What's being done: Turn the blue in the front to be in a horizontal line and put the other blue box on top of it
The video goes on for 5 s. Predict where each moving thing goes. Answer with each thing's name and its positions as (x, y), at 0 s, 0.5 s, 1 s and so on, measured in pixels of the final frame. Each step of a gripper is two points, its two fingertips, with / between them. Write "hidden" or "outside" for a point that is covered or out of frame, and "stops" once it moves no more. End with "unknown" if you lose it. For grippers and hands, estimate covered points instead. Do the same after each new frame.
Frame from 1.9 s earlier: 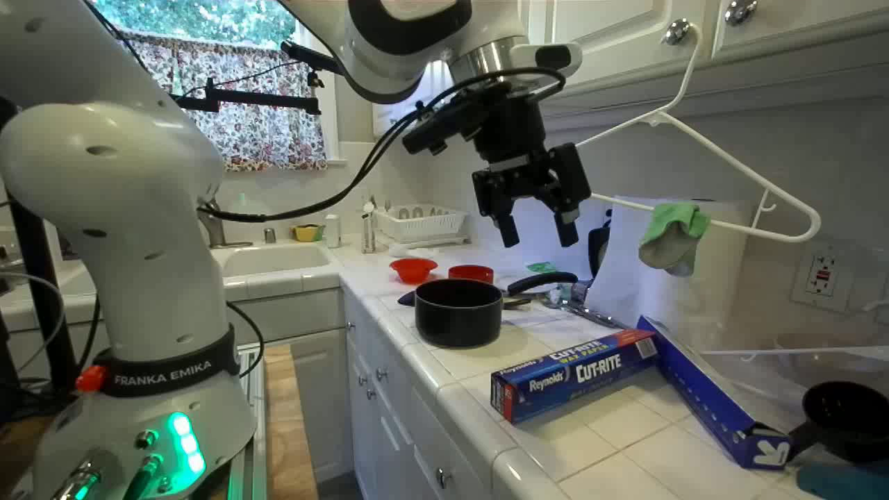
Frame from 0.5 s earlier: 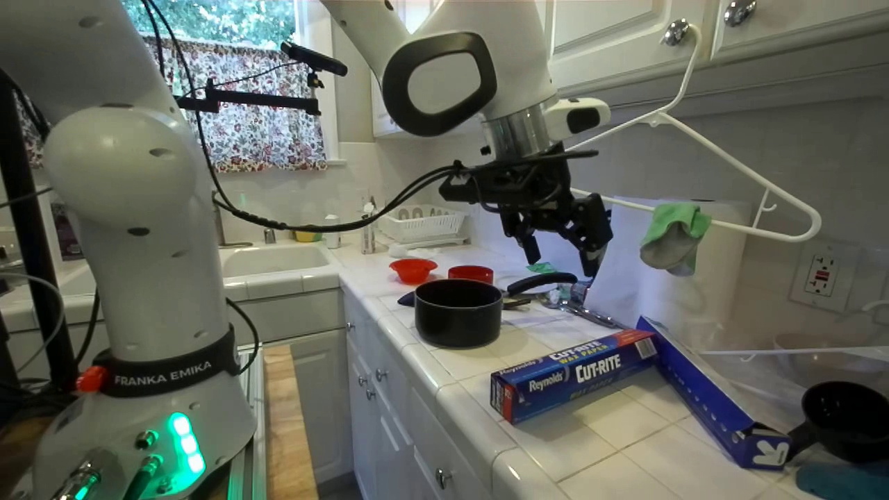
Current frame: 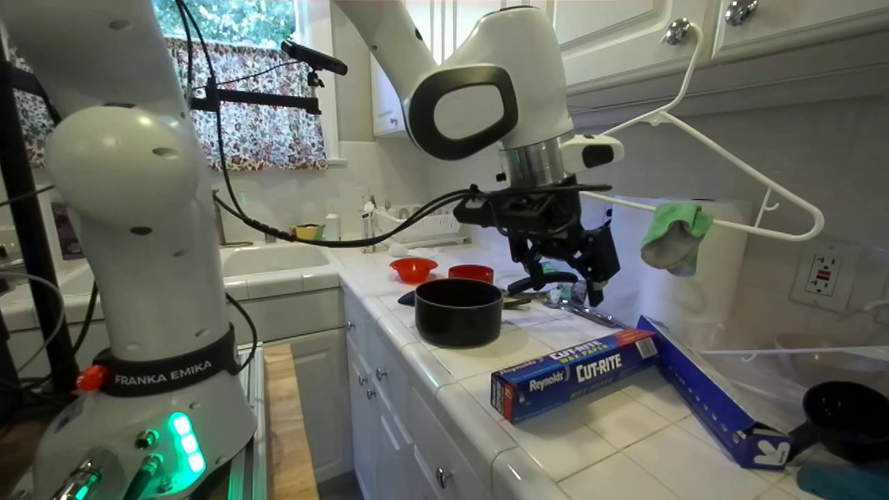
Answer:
blue Cut-Rite wax paper box: (574, 374) (574, 374) (574, 374) (574, 374) (574, 374) (574, 374) (574, 375) (574, 376) (576, 377) (584, 381) (584, 389)
gripper: (594, 301)/(542, 288) (586, 324)/(538, 304) (592, 358)/(545, 334) (595, 362)/(550, 339) (593, 369)/(550, 343) (593, 375)/(558, 356) (587, 372)/(566, 362) (581, 370)/(563, 361) (580, 370)/(564, 360) (580, 376)/(569, 366) (565, 375)/(563, 366)

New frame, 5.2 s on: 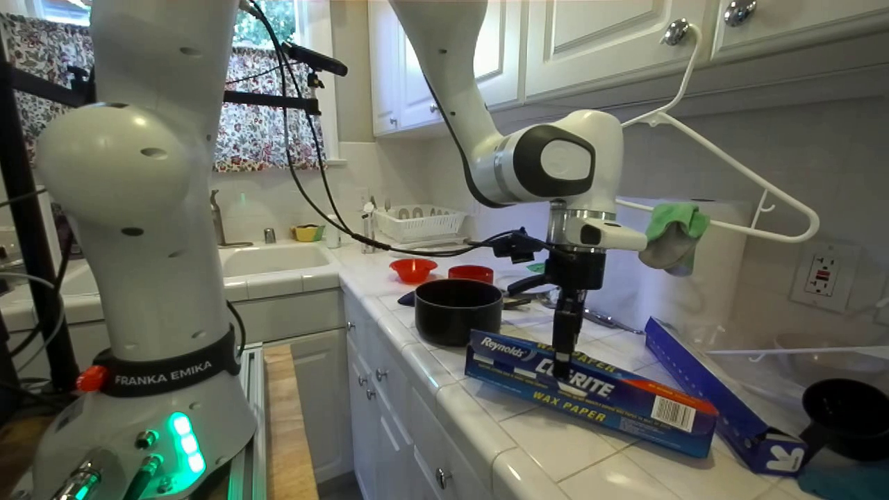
blue Cut-Rite wax paper box: (582, 392) (594, 397) (606, 402) (616, 407) stops
white plastic hanger: (674, 169) (674, 169) (675, 169) (675, 169) (674, 169) (676, 169) (680, 169) (680, 168) (685, 167) (690, 166) (693, 165)
green and grey sock: (672, 239) (673, 239) (674, 239) (675, 239) (674, 239) (680, 237) (686, 235) (687, 235) (693, 235) hidden hidden
gripper: (562, 375)/(565, 368) (563, 379)/(576, 375) (574, 380)/(590, 377) (580, 377)/(600, 373) (582, 369)/(621, 360) (637, 379)/(680, 360) (660, 395)/(711, 372) (673, 391)/(719, 362) (667, 388)/(711, 356) (682, 390)/(727, 357) (688, 401)/(734, 371)

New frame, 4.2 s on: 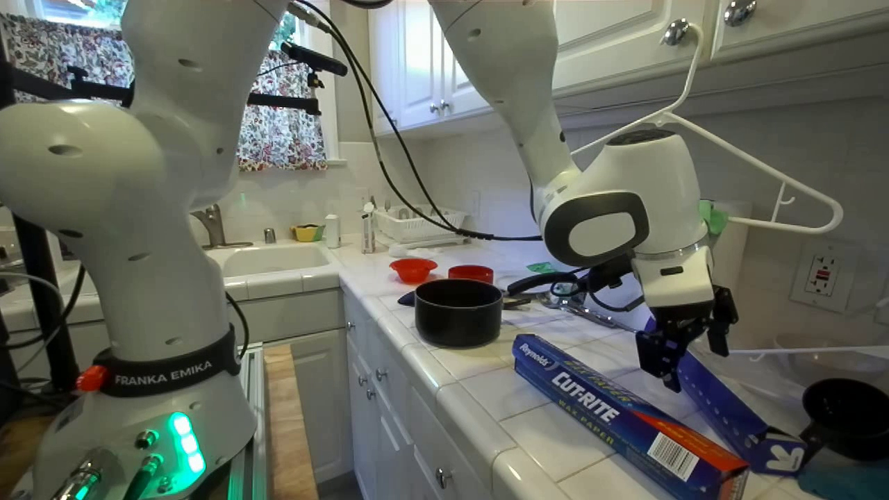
long blue box with flap: (721, 396) (718, 395) (715, 395) (713, 394) (715, 395) (718, 396) (707, 394) (695, 392) (684, 390) (677, 387) (675, 382)
white plastic hanger: (689, 167) (691, 166) (694, 165) (695, 164) (682, 165) (669, 167) (665, 167) (661, 167) (657, 167) stops
gripper: (673, 386)/(716, 354) (687, 396)/(733, 364) (692, 406)/(737, 375) (685, 417)/(728, 389) (703, 428)/(740, 399) (736, 432)/(749, 395) (748, 433)/(740, 390) (737, 432)/(725, 389) (717, 410)/(709, 371) (682, 404)/(691, 370) (673, 386)/(689, 353)

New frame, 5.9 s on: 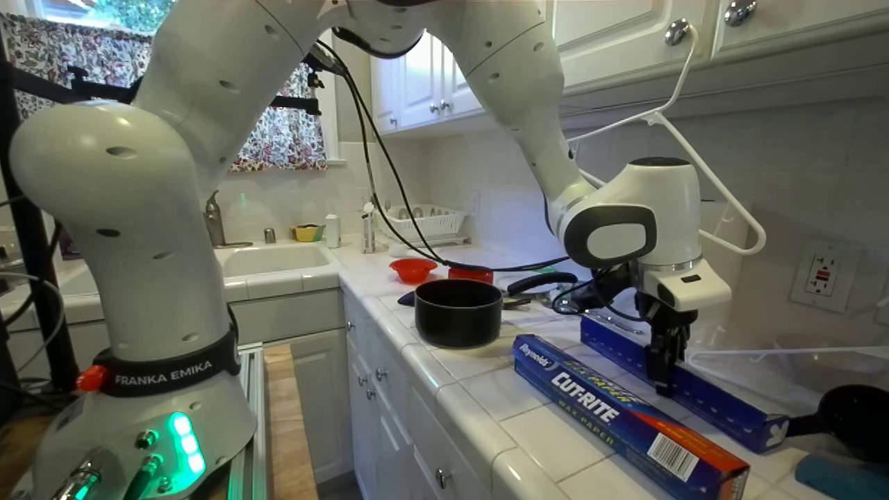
long blue box with flap: (676, 382) (680, 379) (683, 374) (683, 367) (679, 358) (665, 354) (649, 350) (637, 350) (631, 353) (626, 359) (622, 364)
white plastic hanger: (647, 167) (650, 167) (656, 168) (662, 168) (670, 169) (669, 169) (666, 169) (668, 169) (673, 169) stops
gripper: (664, 392)/(675, 368) (672, 387)/(679, 371) (672, 388)/(679, 375) (671, 379)/(678, 367) (666, 368)/(674, 356) (649, 360)/(659, 348) (629, 357)/(640, 346) (619, 362)/(631, 351) (610, 364)/(624, 353) (606, 371)/(620, 360) (600, 373)/(615, 363)

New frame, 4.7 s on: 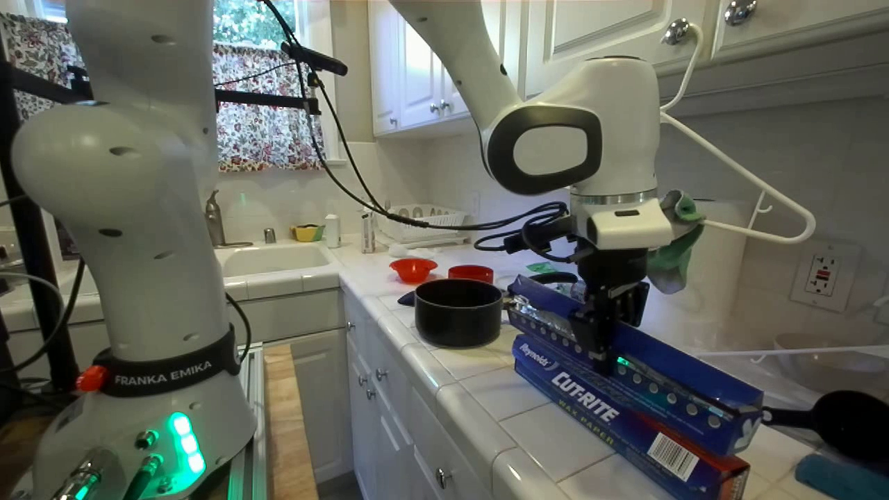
long blue box with flap: (624, 361) (621, 365) (621, 369) (621, 373) (628, 376) stops
gripper: (603, 372)/(617, 361) (600, 374)/(615, 364) (597, 380)/(613, 370) (599, 384)/(614, 375) (605, 387)/(621, 378) (609, 389)/(625, 379) (607, 389)/(624, 377) (594, 390)/(631, 367) (597, 387)/(635, 362) (606, 370)/(641, 344) (582, 353)/(617, 336)

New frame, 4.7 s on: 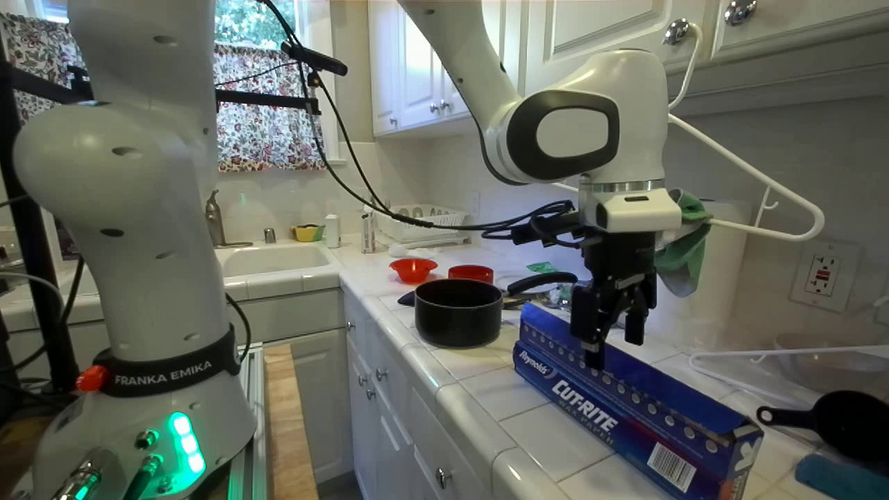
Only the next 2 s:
gripper: (597, 367)/(634, 344) (585, 343)/(618, 325) (604, 313)/(615, 295) (615, 283)/(595, 269) (613, 266)/(576, 257)

